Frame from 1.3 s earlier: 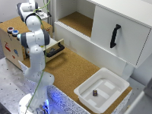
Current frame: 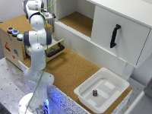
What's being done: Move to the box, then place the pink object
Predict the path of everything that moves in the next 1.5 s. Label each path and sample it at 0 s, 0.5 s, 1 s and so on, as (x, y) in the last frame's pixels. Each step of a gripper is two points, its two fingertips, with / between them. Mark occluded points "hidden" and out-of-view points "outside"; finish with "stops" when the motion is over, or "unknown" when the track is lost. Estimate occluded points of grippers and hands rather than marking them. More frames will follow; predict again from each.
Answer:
pinkish red block: hidden hidden (43, 29) (48, 37)
gripper: (41, 25)/(38, 25) (43, 23)/(40, 23) (47, 28)/(44, 27) (51, 36)/(48, 35)

